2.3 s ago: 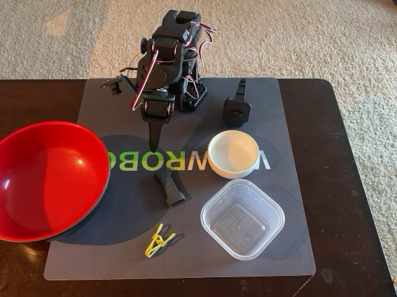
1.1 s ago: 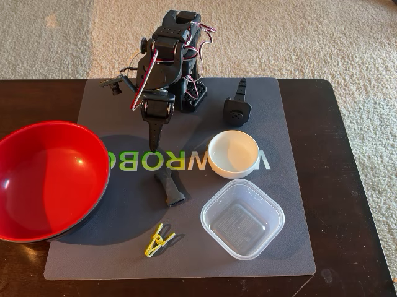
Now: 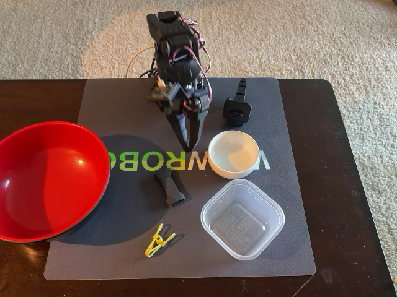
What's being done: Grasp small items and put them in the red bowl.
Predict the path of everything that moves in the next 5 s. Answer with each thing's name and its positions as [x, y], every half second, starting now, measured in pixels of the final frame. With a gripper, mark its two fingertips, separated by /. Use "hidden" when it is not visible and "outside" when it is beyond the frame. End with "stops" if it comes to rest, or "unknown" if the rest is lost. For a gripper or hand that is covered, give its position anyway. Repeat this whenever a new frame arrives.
small white bowl: [234, 154] [234, 154] [234, 154] [234, 154] [236, 156] [209, 160] [142, 170] [74, 180] [62, 193] [55, 197] [55, 197]
black robot gripper: [187, 152]/[190, 151] [190, 133]/[194, 132] [204, 140]/[217, 140] [215, 147]/[235, 147] [215, 151]/[228, 150] [192, 155]/[198, 153] [133, 156]/[136, 157] [74, 157]/[74, 162] [60, 172]/[61, 178] [51, 167]/[51, 188] [159, 178]/[185, 191]

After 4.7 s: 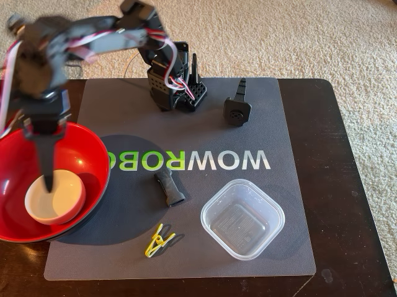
clear plastic container: [243, 219] [243, 219] [239, 217] [206, 202] [142, 184] [70, 177] [42, 172] stops
flat black slotted clip: [170, 187] [170, 187] [170, 187] [170, 187] [170, 187] [170, 187] [170, 187] [170, 187] [170, 187] [168, 188] [155, 181]
black robot gripper: [50, 160]/[50, 192] [199, 188]/[230, 193] [209, 204]/[226, 204] [180, 181]/[186, 183] [123, 154]/[126, 160] [60, 155]/[63, 167] [59, 138]/[74, 158] [150, 125]/[199, 133] [153, 160]/[192, 153] [152, 187]/[180, 180] [148, 181]/[163, 182]

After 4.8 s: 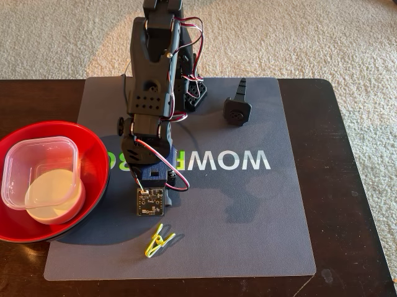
flat black slotted clip: [161, 188] [145, 170] [102, 176] [58, 183] [42, 186] stops
black spare gripper jaw: [238, 106] [238, 106] [238, 106] [238, 106] [238, 106] [238, 106] [238, 106] [243, 110] [238, 125] [201, 150] [104, 146]
black robot gripper: [153, 187]/[167, 186] [141, 171]/[155, 174] [96, 159]/[112, 175] [51, 148]/[68, 175] [163, 92]/[215, 73] [216, 101]/[245, 78] [218, 116]/[241, 92] [231, 124]/[244, 109] [225, 138]/[233, 131] [180, 152]/[189, 152] [93, 141]/[98, 146]

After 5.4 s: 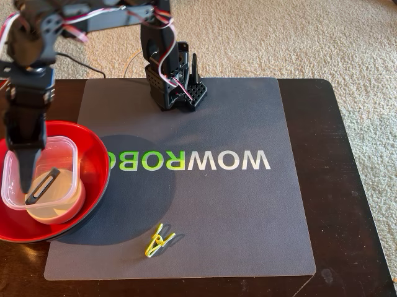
clear plastic container: [41, 173] [42, 168] [41, 178] [35, 168] [33, 165] stops
flat black slotted clip: [42, 186] [46, 179] [42, 185] [30, 172] [25, 167] stops
black spare gripper jaw: [26, 143] [33, 164] [31, 179] [31, 157] [30, 148] stops
yellow wire clothespin: [159, 242] [159, 242] [159, 242] [159, 242] [159, 242] [159, 242] [158, 241] [158, 239] [157, 226] [156, 222] [156, 222]
black robot gripper: [22, 131]/[25, 141] [33, 154]/[35, 164] [38, 152]/[40, 173] [98, 146]/[114, 158] [153, 177]/[178, 193] [153, 213]/[174, 228] [141, 229]/[156, 242] [144, 238]/[155, 253] [139, 237]/[143, 250] [139, 232]/[146, 245] [142, 227]/[154, 240]

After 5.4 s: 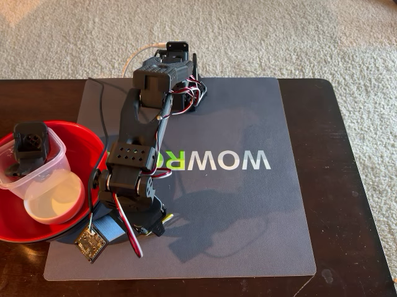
flat black slotted clip: [25, 167] [25, 167] [25, 167] [25, 167] [25, 167] [25, 167] [25, 167] [25, 167] [24, 169] [21, 172] [19, 175]
yellow wire clothespin: [156, 222] [172, 209] [190, 195] [196, 190] [196, 190] [192, 190] [185, 190] [141, 183] [63, 199] [57, 196] [53, 194]
black robot gripper: [145, 222]/[160, 236] [163, 213]/[180, 226] [184, 203]/[202, 214] [178, 187]/[190, 201] [178, 182]/[190, 192] [183, 187]/[194, 196] [184, 187]/[190, 194] [143, 180]/[146, 186] [60, 189]/[63, 208] [111, 166]/[120, 181] [157, 150]/[168, 161]

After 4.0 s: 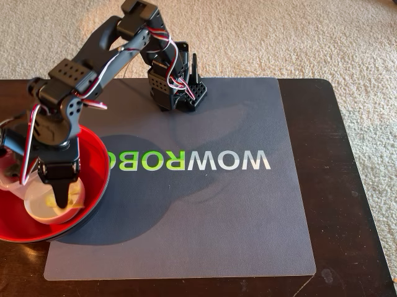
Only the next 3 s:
yellow wire clothespin: [63, 199] [57, 196] [53, 194] stops
black robot gripper: [60, 189]/[63, 208] [111, 166]/[120, 181] [157, 150]/[168, 161] [177, 160]/[182, 166] [156, 169]/[156, 174] [155, 172]/[156, 176] [162, 176]/[163, 180]

